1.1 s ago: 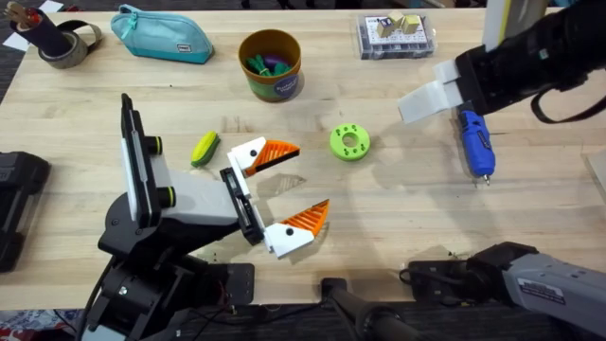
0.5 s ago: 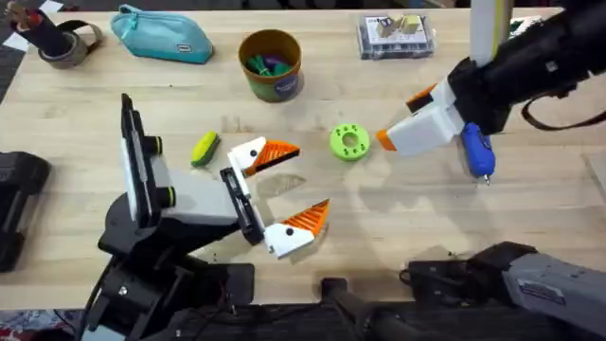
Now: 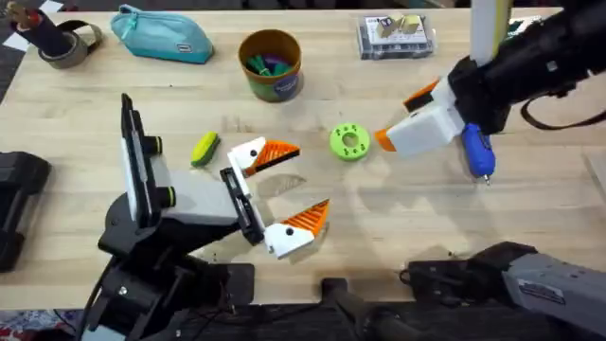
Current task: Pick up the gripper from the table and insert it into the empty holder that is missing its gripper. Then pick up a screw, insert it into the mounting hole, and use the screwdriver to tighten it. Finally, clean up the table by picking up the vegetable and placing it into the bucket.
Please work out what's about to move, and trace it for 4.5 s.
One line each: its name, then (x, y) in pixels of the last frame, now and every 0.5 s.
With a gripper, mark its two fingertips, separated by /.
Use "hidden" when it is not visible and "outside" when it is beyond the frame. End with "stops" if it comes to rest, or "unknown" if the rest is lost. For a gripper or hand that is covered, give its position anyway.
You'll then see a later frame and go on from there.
robot's left gripper: (301, 153)/(328, 201) (302, 145)/(329, 195) (315, 169)/(315, 169) (314, 174)/(314, 174) stops
robot's right gripper: (379, 142)/(407, 110) (378, 141)/(407, 108) (378, 139)/(406, 107) (403, 113)/(441, 95) (475, 84)/(530, 83) (489, 94)/(540, 104) (464, 121)/(506, 126) (447, 119)/(486, 117) (451, 123)/(480, 120) (467, 122)/(467, 122)

